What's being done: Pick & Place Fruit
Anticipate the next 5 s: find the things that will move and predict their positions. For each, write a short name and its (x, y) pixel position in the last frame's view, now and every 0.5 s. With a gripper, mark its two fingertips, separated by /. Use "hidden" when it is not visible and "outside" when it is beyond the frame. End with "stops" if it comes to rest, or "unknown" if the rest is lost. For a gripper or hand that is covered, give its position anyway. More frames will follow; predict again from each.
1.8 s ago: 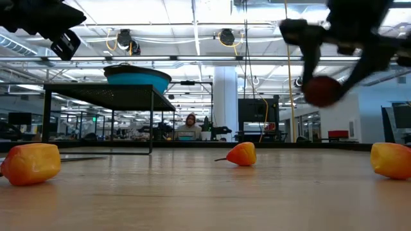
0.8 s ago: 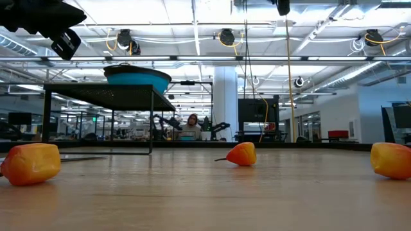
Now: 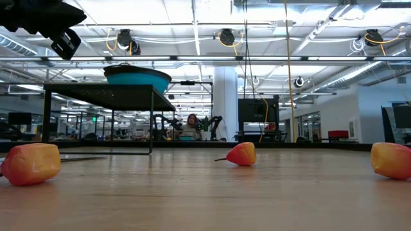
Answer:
robot's left gripper: (84, 17)/(82, 15) (84, 17)/(83, 15) (84, 17)/(83, 15) (86, 7)/(84, 5) outside (133, 5)/outside (165, 5)/outside outside outside outside (209, 21)/outside
robot's right gripper: outside outside outside outside outside outside outside outside outside outside outside/(199, 5)

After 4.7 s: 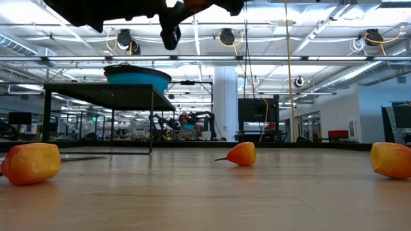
large red fruit: (196, 2) (192, 7) (188, 12) (183, 12) (176, 5) (172, 8) (170, 18) (156, 38) (134, 64) hidden hidden
robot's left gripper: outside (207, 31)/(205, 8) (206, 34)/(205, 14) (194, 15)/outside (185, 7)/outside (179, 12)/(183, 8) (179, 20)/(183, 22) (159, 48)/(167, 46) (136, 71)/(146, 68) (137, 79)/(146, 78) (139, 83)/(148, 83)
robot's right gripper: outside outside/(208, 15) (265, 11)/(257, 31) (291, 30)/(288, 34) (315, 11)/(315, 11) outside (341, 2)/(341, 3) stops

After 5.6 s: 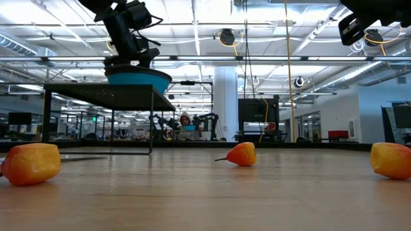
robot's left gripper: (137, 84)/(150, 82) (136, 52)/(147, 45) (143, 15)/(147, 6) outside outside outside (99, 15)/(98, 15) (93, 25)/(93, 24) (87, 17)/(86, 16) (88, 13)/(86, 11) (89, 11)/(87, 9)
robot's right gripper: (342, 1)/(342, 1) (342, 1)/(342, 1) outside (340, 5)/(340, 5) outside outside outside outside outside outside outside

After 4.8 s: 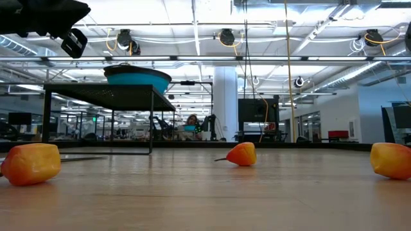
robot's left gripper: (88, 10)/(87, 8) (89, 11)/(87, 9) (89, 11)/(87, 9) (89, 11)/(87, 9) (91, 13)/(90, 11) (91, 13)/(90, 11) (91, 12)/(90, 10) (92, 5)/(90, 3) (92, 5)/(90, 3) (98, 11)/(97, 10) (98, 12)/(97, 10)
robot's right gripper: outside outside outside outside outside outside outside (381, 44)/(357, 50) outside outside outside

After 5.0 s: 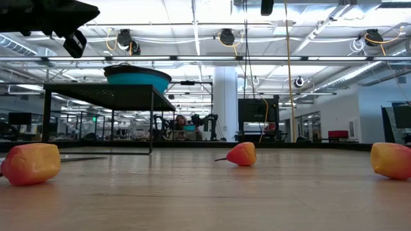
robot's left gripper: (99, 12)/(98, 10) (104, 12)/(102, 10) outside outside outside outside outside outside outside outside outside

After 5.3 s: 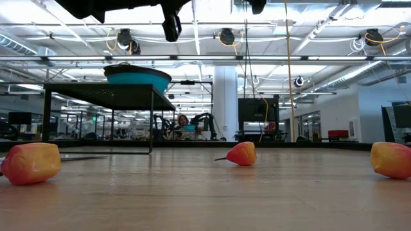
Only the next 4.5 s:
small red fruit with stem: hidden hidden hidden hidden hidden (172, 28) (149, 47) (141, 58) hidden hidden
robot's left gripper: outside outside outside outside outside (174, 28)/(176, 23) (148, 46)/(151, 44) (141, 59)/(144, 59) (123, 69)/(127, 69) (124, 71)/(128, 71)
robot's right gripper: outside outside outside outside (264, 3)/(264, 6) (280, 8)/(280, 8) (291, 12)/(291, 12) (302, 19)/(302, 19) stops

